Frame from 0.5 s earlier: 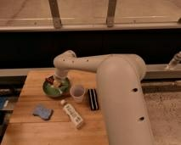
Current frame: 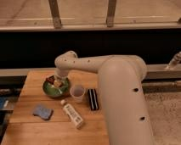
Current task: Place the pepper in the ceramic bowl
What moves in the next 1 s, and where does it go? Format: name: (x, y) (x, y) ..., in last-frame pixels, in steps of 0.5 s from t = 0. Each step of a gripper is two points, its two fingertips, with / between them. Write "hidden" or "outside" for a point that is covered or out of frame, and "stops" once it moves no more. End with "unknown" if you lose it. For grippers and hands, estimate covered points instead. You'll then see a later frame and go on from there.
dark red pepper: (52, 81) (52, 81) (59, 84)
robot gripper: (55, 86)/(57, 82) (55, 86)/(57, 82) (53, 89)/(58, 81)

